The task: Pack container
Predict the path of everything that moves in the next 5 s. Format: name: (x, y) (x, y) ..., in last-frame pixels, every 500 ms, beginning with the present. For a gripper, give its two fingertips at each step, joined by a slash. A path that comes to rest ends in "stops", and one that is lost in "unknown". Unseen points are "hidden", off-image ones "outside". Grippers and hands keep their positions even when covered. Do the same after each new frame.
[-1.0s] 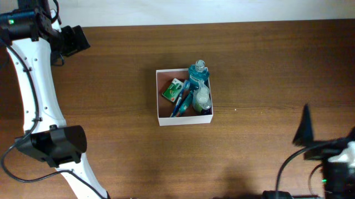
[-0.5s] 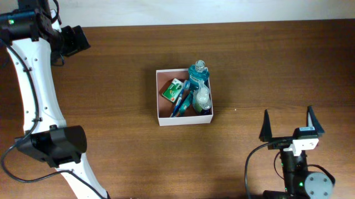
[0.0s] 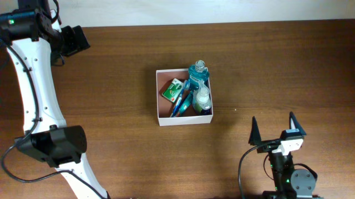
robot's left gripper: (59, 59)/(86, 46) (59, 59)/(86, 46) (59, 59)/(86, 46) (59, 59)/(86, 46) (59, 59)/(87, 46) (27, 54)/(69, 40) (16, 85)/(62, 71) (59, 104)/(93, 96) (75, 119)/(106, 114) (82, 122)/(111, 118) (89, 124)/(120, 123)
robot's right gripper: (255, 117)/(286, 113) (251, 122)/(280, 119) stops

